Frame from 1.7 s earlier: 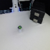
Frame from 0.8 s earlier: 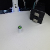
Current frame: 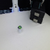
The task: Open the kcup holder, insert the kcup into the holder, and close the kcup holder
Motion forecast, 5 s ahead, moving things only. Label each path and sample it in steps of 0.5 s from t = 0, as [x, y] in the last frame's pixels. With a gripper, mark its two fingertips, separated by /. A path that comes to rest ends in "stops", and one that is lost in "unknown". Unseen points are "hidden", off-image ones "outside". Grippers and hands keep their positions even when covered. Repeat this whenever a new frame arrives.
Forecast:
robot gripper with teal finger pads: [31, 7]/[39, 8] [34, 9]/[41, 11] [35, 11]/[41, 13] [35, 13]/[41, 15] [35, 13]/[41, 15] [35, 12]/[41, 15] [34, 13]/[41, 16] [34, 14]/[40, 17] [34, 15]/[40, 17] [34, 15]/[39, 17] [34, 16]/[39, 19]

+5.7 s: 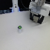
black k-cup holder drawer with beige handle: [37, 15] [37, 16] [36, 17] [36, 18] [36, 19] stops
robot gripper with teal finger pads: [33, 18]/[38, 21] [32, 20]/[38, 22] [32, 21]/[38, 24] [31, 23]/[37, 26] [31, 23]/[37, 27] [31, 23]/[38, 26] [29, 22]/[37, 28] [28, 20]/[34, 27] [27, 18]/[30, 26] [24, 19]/[27, 27] [22, 20]/[23, 28]

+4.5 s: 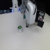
white k-cup with green lid: [20, 29] [20, 29] [20, 29] [20, 29] hidden hidden hidden hidden [30, 12] [33, 11] [35, 10]
robot gripper with teal finger pads: [24, 19]/[27, 27] [22, 20]/[23, 28] [20, 22]/[20, 31] [19, 24]/[19, 33] [19, 26]/[19, 31] [20, 26]/[20, 29] [23, 20]/[24, 24] [26, 15]/[27, 18] [29, 10]/[31, 13] [32, 9]/[35, 11] [34, 9]/[37, 11]

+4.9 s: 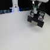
white k-cup with green lid: [35, 10] [36, 11] [36, 12] [37, 12] [37, 12] [37, 12] [37, 12] [37, 12] [37, 12] [37, 13] [36, 14]
robot gripper with teal finger pads: [33, 8]/[37, 10] [34, 10]/[38, 12] [34, 10]/[38, 12] [35, 10]/[39, 12] [35, 11]/[39, 13] [35, 10]/[39, 12] [35, 10]/[39, 12] [35, 10]/[39, 12] [35, 10]/[39, 12] [35, 11]/[39, 13] [35, 12]/[39, 14]

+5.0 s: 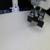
white k-cup with green lid: [36, 14] [36, 15] [36, 16] [36, 16] [36, 16] [36, 16] [36, 16] hidden hidden hidden hidden
black k-cup holder drawer with beige handle: [36, 19] [36, 19] [36, 19] [36, 19] [36, 19] [36, 19] [36, 19] [36, 19] [36, 19] [36, 19] [37, 17]
robot gripper with teal finger pads: [35, 12]/[39, 14] [35, 13]/[39, 15] [34, 14]/[40, 16] [34, 12]/[41, 14] [33, 10]/[41, 13] [31, 11]/[39, 13] [29, 15]/[38, 19] [29, 19]/[38, 22] [29, 23]/[38, 25] [30, 25]/[38, 26] [33, 24]/[40, 24]

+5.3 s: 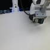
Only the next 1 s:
black k-cup holder drawer with beige handle: [37, 17] [37, 15] [38, 13]
robot gripper with teal finger pads: [34, 23]/[41, 23] [37, 20]/[43, 20] [37, 17]/[43, 17]

